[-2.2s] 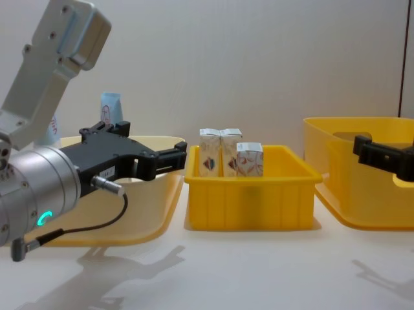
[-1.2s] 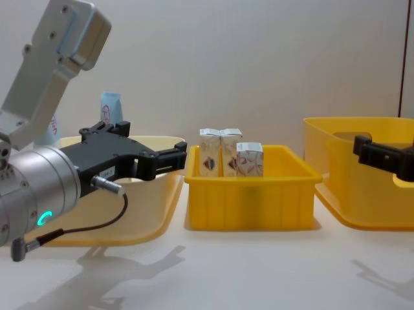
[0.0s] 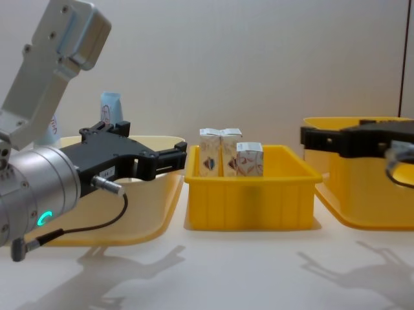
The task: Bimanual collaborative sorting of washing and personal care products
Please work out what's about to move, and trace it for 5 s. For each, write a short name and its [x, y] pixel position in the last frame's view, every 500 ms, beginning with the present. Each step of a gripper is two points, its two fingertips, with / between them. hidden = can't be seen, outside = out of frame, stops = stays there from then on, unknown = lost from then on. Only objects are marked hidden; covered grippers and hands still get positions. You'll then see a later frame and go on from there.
white and red patterned soap box: [250, 178] [250, 178] [250, 178] [250, 178] [250, 178] [250, 178] [249, 178] [249, 178] [248, 172] [249, 144] [285, 120]
right gripper: [303, 137]/[362, 128] [265, 132]/[323, 127] [238, 129]/[297, 126] [224, 135]/[283, 131] [217, 146]/[274, 141] [214, 153]/[269, 147] [219, 154]/[261, 149] [227, 154]/[251, 150] [226, 147]/[250, 144] [228, 115]/[252, 113] [265, 91]/[288, 90]

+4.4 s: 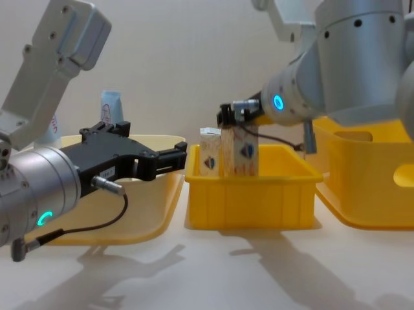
white and red patterned soap box: [241, 149] [278, 125] [315, 100] [351, 76] [345, 108] [346, 123] [362, 146] [382, 173] [395, 189] stops
left gripper: [125, 130]/[183, 155] [125, 130]/[183, 155] [125, 130]/[183, 155] [125, 130]/[183, 155] [125, 130]/[183, 155] [125, 130]/[183, 155] [123, 128]/[180, 153] [120, 126]/[177, 150] [105, 115]/[163, 139] [73, 94]/[133, 118] [26, 78]/[91, 107]
right gripper: [221, 120]/[245, 118] [258, 96]/[281, 95] [295, 72]/[318, 71] [332, 48]/[354, 48] [327, 81]/[348, 80] [327, 94]/[349, 93] [324, 97]/[355, 95] [320, 99]/[361, 96] [317, 100]/[365, 96] stops

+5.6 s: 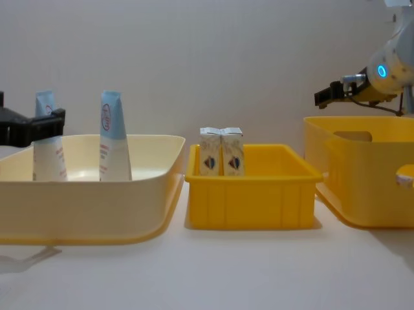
blue and white cleanser tube: [50, 146] [50, 146] [50, 146] [50, 146] [51, 146] [55, 144] [60, 144] [61, 145] [50, 146] [31, 148] [18, 133]
left gripper: [0, 99]/[60, 122] [6, 114]/[62, 133] [14, 125]/[67, 140] [27, 127]/[78, 142] [36, 131]/[87, 145] [45, 132]/[86, 144] [65, 136]/[80, 143] [69, 138]/[78, 142] [55, 140]/[65, 145] [34, 144]/[44, 149] [21, 121]/[31, 126]

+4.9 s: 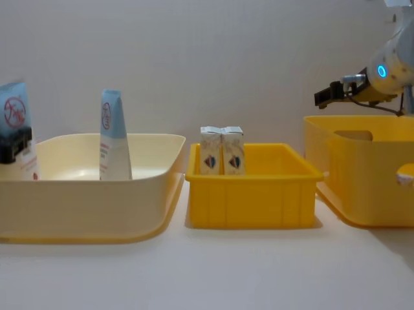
blue and white cleanser tube: [14, 145] [31, 86] [49, 42] [69, 0] [62, 6] [56, 12] [53, 16] [68, 10] [82, 4] [93, 1] [97, 4]
left gripper: [18, 132]/[28, 137] [33, 77]/[43, 81] [48, 29]/[58, 32] [66, 0]/[76, 0] [58, 0]/[68, 0] [50, 0]/[60, 0] [47, 0]/[56, 0] [60, 0]/[70, 0] [73, 0]/[83, 0] [84, 0]/[94, 0] [90, 0]/[99, 0]
right gripper: [317, 100]/[365, 96] [317, 100]/[365, 96] [317, 100]/[365, 96] [305, 95]/[354, 90] [278, 86]/[323, 75] [250, 77]/[292, 60] [224, 66]/[262, 44] [202, 46]/[238, 27] [180, 26]/[213, 10] [169, 11]/[197, 0] [170, 9]/[192, 2]

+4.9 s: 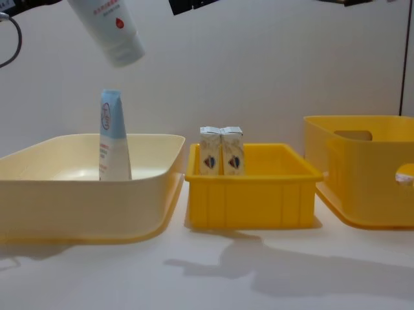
blue and white cleanser tube: [98, 3] [96, 7] [97, 12] [96, 12] [95, 12] [94, 12] [90, 9] [89, 5] [90, 1] stops
left gripper: [91, 0]/[100, 0] [89, 0]/[98, 0] [89, 0]/[98, 0] [88, 0]/[97, 0] [87, 0]/[96, 0] [86, 0]/[95, 0] [82, 0]/[91, 0] [80, 0]/[89, 0] stops
right gripper: [172, 6]/[195, 0] [161, 21]/[183, 10] [158, 23]/[179, 14] [152, 24]/[173, 14] [146, 26]/[168, 13] [139, 28]/[163, 13] [123, 33]/[148, 17] [107, 37]/[132, 21] [90, 42]/[114, 28] [85, 42]/[104, 31] [83, 40]/[97, 34]

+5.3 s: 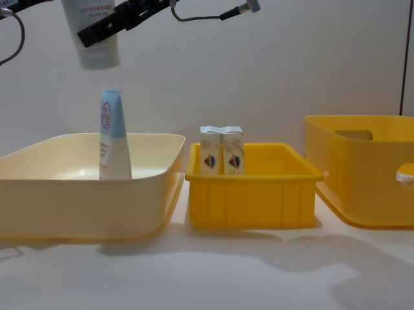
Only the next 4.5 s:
blue and white cleanser tube: [89, 0] [88, 0] [88, 0] [113, 0] [154, 0] [195, 0] [247, 4] [301, 13] [344, 73] [373, 153]
left gripper: [78, 0]/[87, 0] [75, 0]/[89, 0] [66, 0]/[94, 0] [62, 0]/[97, 0] stops
right gripper: [82, 39]/[92, 35] [81, 39]/[92, 35] [80, 40]/[91, 35] [105, 35]/[116, 31] [147, 28]/[158, 24] [190, 20]/[200, 17] [250, 37]/[261, 33] [311, 54]/[323, 49] [356, 71]/[373, 62] [371, 80]/[402, 59]

